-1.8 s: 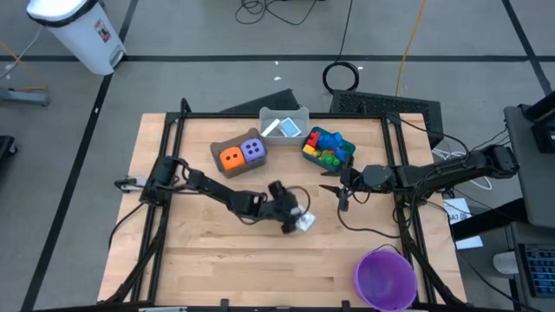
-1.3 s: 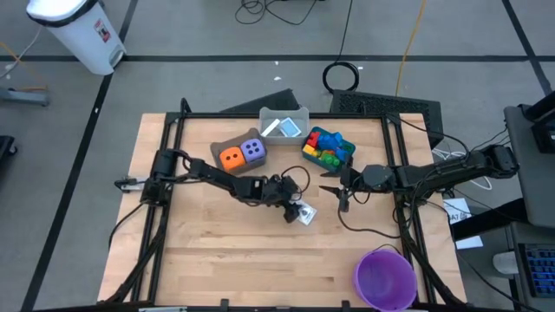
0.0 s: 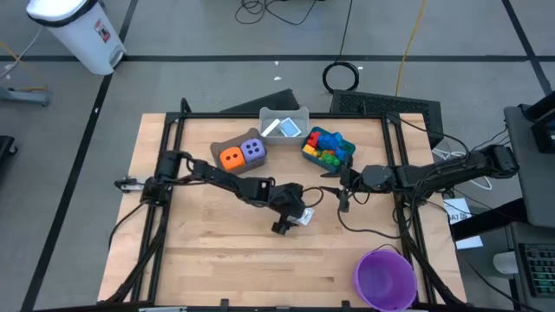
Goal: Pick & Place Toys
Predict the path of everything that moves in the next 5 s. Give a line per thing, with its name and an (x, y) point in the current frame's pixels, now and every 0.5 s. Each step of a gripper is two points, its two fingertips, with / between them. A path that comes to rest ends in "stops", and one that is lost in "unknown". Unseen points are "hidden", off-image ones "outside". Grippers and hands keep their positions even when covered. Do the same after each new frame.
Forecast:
white playing card box: (301, 215) (301, 198) (301, 197) (295, 204) (295, 203) (295, 202) (295, 201) (297, 197) (294, 146) (290, 114) (292, 122)
robot's left gripper: (306, 207)/(299, 225) (302, 190)/(301, 208) (298, 191)/(299, 208) (301, 194)/(300, 213) (294, 196)/(294, 214) (290, 193)/(293, 213) (288, 191)/(290, 209) (291, 189)/(293, 205) (286, 144)/(293, 160) (281, 112)/(291, 124) (281, 118)/(293, 130)

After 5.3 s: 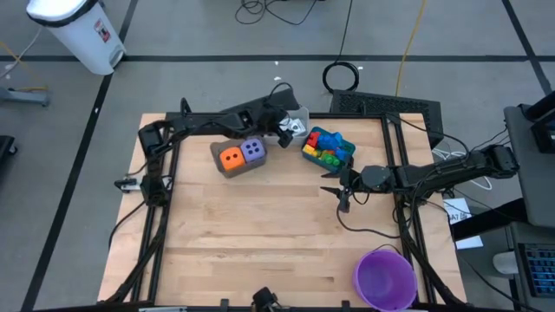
robot's left gripper: (282, 118)/(294, 132) (254, 116)/(264, 133) (221, 141)/(229, 159) (214, 150)/(221, 167) stops
robot's right gripper: (321, 185)/(322, 176) (332, 179)/(334, 169) (356, 169)/(358, 159) (365, 165)/(367, 156) (358, 171)/(360, 161) (351, 178)/(352, 169) stops

